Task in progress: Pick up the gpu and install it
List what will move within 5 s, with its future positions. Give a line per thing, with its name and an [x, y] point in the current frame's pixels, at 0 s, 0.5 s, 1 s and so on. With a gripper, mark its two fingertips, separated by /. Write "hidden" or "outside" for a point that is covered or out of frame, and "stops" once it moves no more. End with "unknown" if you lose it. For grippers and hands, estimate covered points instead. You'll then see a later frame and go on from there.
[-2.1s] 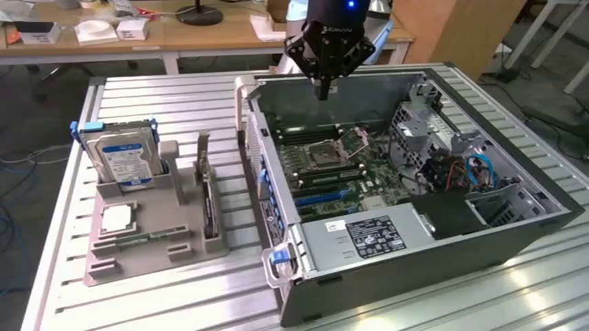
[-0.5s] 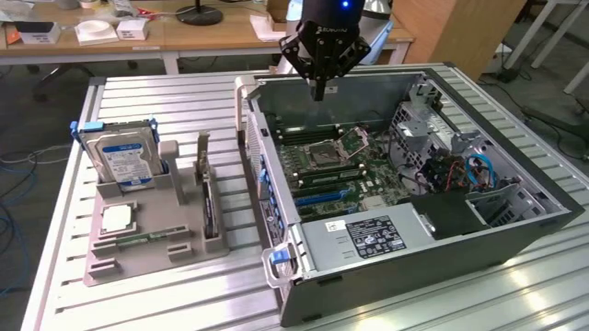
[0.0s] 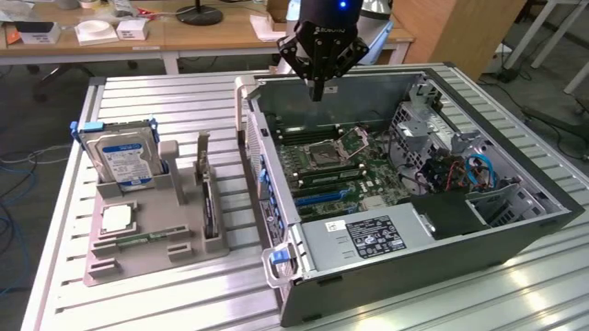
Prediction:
gripper: [314, 100]/[314, 100] [310, 100]/[310, 100] [303, 101]/[303, 101] [297, 102]/[296, 102] [292, 103]/[292, 103] [288, 104]/[288, 104] [284, 104]/[283, 104] [280, 105]/[280, 105] [276, 105]/[276, 105] [272, 106]/[272, 106] [268, 106]/[268, 106]

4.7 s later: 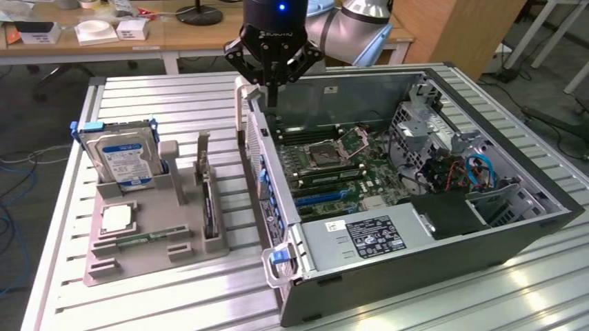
gripper: [271, 106]/[270, 106] [267, 107]/[267, 107] [263, 107]/[263, 107] [259, 108]/[259, 108] [255, 108]/[255, 108] [251, 109]/[251, 109] [247, 109]/[247, 109] [243, 110]/[243, 110] [240, 110]/[239, 110] [236, 111]/[236, 111] [232, 111]/[232, 111]

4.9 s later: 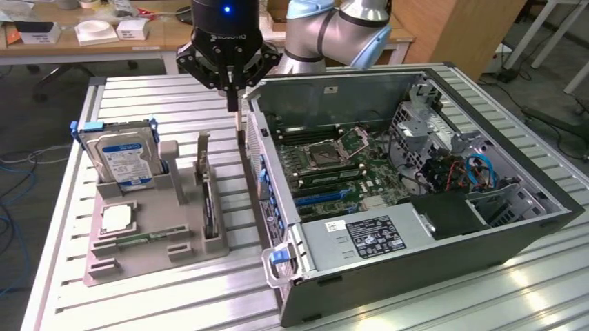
gripper: [233, 111]/[233, 111] [229, 112]/[229, 112] [224, 112]/[224, 112] [219, 113]/[219, 113] [214, 114]/[214, 114] [207, 114]/[207, 114] [201, 115]/[201, 115] [195, 116]/[195, 116] [188, 117]/[188, 117] stops

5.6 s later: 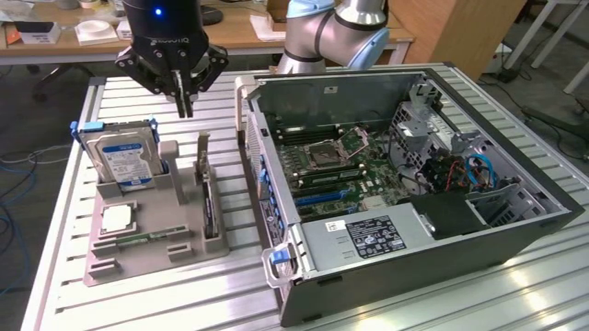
gripper: [187, 117]/[186, 117] [196, 117]/[178, 118] [202, 115]/[171, 117] [206, 114]/[166, 117] [206, 114]/[166, 118] [206, 116]/[166, 120] [207, 120]/[166, 124] [207, 123]/[166, 128] [208, 129]/[167, 134] [209, 133]/[167, 138] [210, 140]/[168, 145]

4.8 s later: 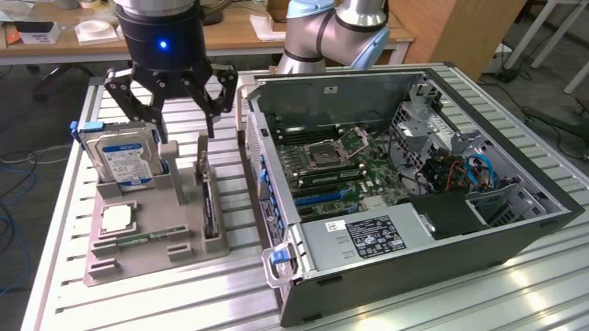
gripper: [209, 136]/[168, 141] [210, 145]/[169, 150] [211, 152]/[170, 158] [212, 158]/[172, 163] [213, 162]/[173, 168] [213, 167]/[174, 172] [214, 170]/[175, 176] [214, 174]/[176, 180] [215, 179]/[177, 184] [216, 183]/[178, 189] [216, 187]/[179, 192]

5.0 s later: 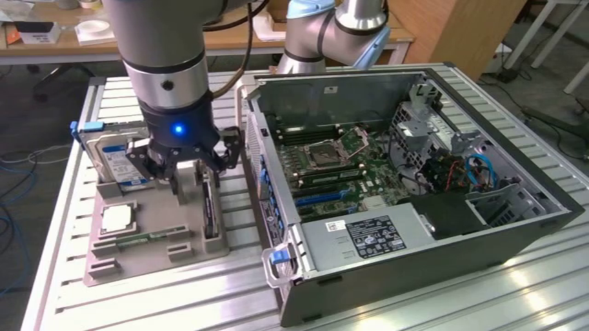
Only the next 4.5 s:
gripper: [216, 187]/[179, 192] [217, 188]/[180, 194] [218, 190]/[181, 196] [219, 193]/[182, 199] [219, 193]/[183, 199] [220, 195]/[184, 201] [220, 198]/[185, 204] [221, 201]/[186, 207] [224, 201]/[189, 207] [225, 204]/[190, 210]

